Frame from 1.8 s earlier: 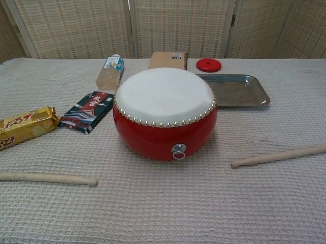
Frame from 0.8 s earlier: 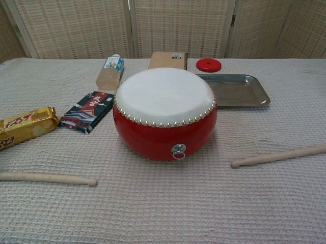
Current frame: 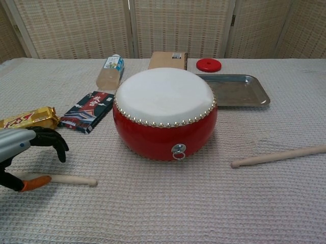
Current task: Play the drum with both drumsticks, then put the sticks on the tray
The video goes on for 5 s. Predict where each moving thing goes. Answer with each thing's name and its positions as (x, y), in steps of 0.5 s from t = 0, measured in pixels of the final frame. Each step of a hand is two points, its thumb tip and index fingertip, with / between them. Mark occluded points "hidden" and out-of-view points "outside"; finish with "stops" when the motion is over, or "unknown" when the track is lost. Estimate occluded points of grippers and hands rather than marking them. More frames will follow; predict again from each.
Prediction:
wooden drumstick: (43, 177) (42, 179) (42, 169) (35, 136) (24, 113) (20, 121) (9, 136) (6, 141) (5, 145) (3, 152) (1, 162)
left robot hand: (50, 178)/(63, 161) (56, 184)/(64, 171) (58, 174)/(63, 164) (44, 132)/(48, 126) (20, 95)/(24, 93) (11, 91)/(21, 86) (14, 99)/(12, 100) (23, 114)/(15, 115) (33, 128)/(17, 127) (38, 142)/(13, 143) (38, 164)/(10, 164)

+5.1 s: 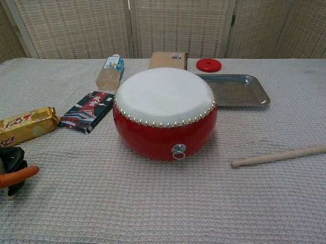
wooden drumstick: (1, 164) (0, 154) (2, 111) (2, 95) (2, 87) (2, 90) (2, 84) (2, 83) (1, 84) (1, 87) (1, 89)
wooden drumstick: (282, 156) (282, 156) (282, 156) (282, 156) (282, 156) (282, 156) (275, 139) (278, 95) (297, 91) (300, 103) (299, 109)
left robot hand: (38, 169)/(9, 169) (34, 161)/(2, 170) (15, 136)/(0, 134) outside outside outside outside outside outside outside outside
right robot hand: outside outside outside outside (272, 159)/(262, 146) (263, 165)/(256, 155) (260, 142)/(256, 132) (280, 88)/(275, 81) (307, 75)/(300, 70) (301, 87)/(295, 81) (282, 107)/(293, 102)

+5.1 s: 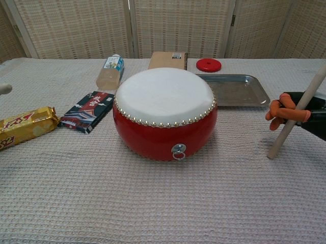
wooden drumstick: (1, 90) (1, 94) (1, 95) (1, 96) (8, 79) (40, 69) (80, 66) (97, 72) (99, 64) (105, 71) (107, 79)
wooden drumstick: (299, 109) (294, 107) (274, 108) (267, 115) (265, 88) (241, 62) (223, 57) (217, 57) (211, 57) (210, 51) (204, 46)
left robot hand: outside outside outside outside (27, 89)/(2, 84) (46, 86)/(23, 79) (77, 81)/(56, 75) (89, 84)/(71, 77) (90, 77)/(71, 70) (93, 82)/(77, 75) (94, 90)/(79, 82)
right robot hand: (278, 112)/(293, 107) (262, 131)/(288, 126) (248, 129)/(281, 128) (247, 128)/(280, 128) (256, 99)/(284, 93) (240, 70)/(259, 62) (226, 62)/(238, 55) (222, 62)/(233, 55) (217, 63)/(227, 56) (214, 57)/(227, 51) (209, 53)/(222, 47)

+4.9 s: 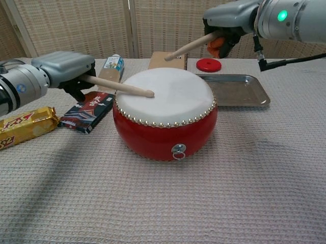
wooden drumstick: (109, 84) (99, 58) (102, 68) (103, 71) (106, 76) (106, 68) (103, 60) (101, 54) (99, 55) (98, 63) (75, 54)
wooden drumstick: (203, 41) (208, 67) (206, 58) (203, 55) (200, 48) (202, 53) (208, 62) (210, 66) (210, 67) (216, 43) (233, 25)
left robot hand: (95, 95)/(81, 86) (89, 70)/(71, 63) (91, 78)/(74, 72) (92, 80)/(75, 74) (94, 86)/(78, 80) (93, 79)/(76, 72) (91, 71)/(73, 64) (88, 65)/(70, 59) (87, 66)/(69, 59) (86, 74)/(68, 67) (66, 67)/(46, 61)
right robot hand: (208, 48)/(222, 41) (212, 74)/(223, 71) (211, 63)/(222, 57) (209, 60)/(221, 54) (206, 54)/(219, 47) (208, 58)/(220, 51) (214, 66)/(225, 60) (216, 72)/(227, 68) (215, 73)/(227, 69) (221, 51)/(236, 45) (237, 35)/(253, 27)

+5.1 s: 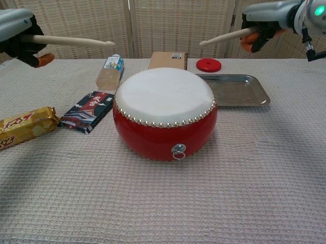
wooden drumstick: (60, 41) (44, 41) (41, 39) (48, 38) (66, 39) (94, 42) (126, 37) (140, 35) (146, 39) (148, 32) (149, 32)
wooden drumstick: (239, 34) (233, 60) (235, 77) (233, 85) (230, 85) (230, 84) (229, 82) stops
left robot hand: (53, 56)/(31, 50) (37, 57)/(13, 51) (34, 57)/(10, 50) (41, 55)/(17, 49) (58, 55)/(35, 49) (83, 57)/(63, 50) (108, 51)/(91, 43) (119, 49)/(104, 40) (121, 51)/(106, 43) (122, 52)/(109, 46) (121, 53)/(111, 54)
right robot hand: (242, 44)/(256, 36) (237, 72)/(238, 65) (234, 87)/(232, 79) (231, 94)/(228, 78) (222, 81)/(215, 63) (207, 52)/(195, 36) (186, 59)/(180, 45) (157, 74)/(158, 61) (145, 69)/(147, 53) (142, 60)/(143, 39) (144, 59)/(144, 38)

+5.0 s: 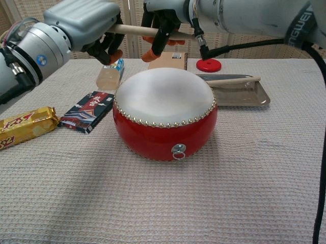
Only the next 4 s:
wooden drumstick: (149, 32) (149, 36) (150, 43) (198, 26) (238, 36) (240, 71) (239, 90) (232, 84) (232, 84)
left robot hand: (121, 52)/(111, 53) (122, 60)/(115, 55) (122, 57)/(118, 45) (108, 61)/(114, 42) (88, 61)/(103, 17) (68, 56)/(77, 11) (56, 58)/(64, 14) (42, 59)/(49, 16) outside
right robot hand: (143, 59)/(144, 38) (152, 63)/(153, 42) (163, 67)/(163, 47) (208, 50)/(209, 30) (247, 56)/(248, 39) (253, 82)/(253, 69) (248, 95)/(240, 85) (251, 87)/(249, 71) (314, 23)/(308, 9)

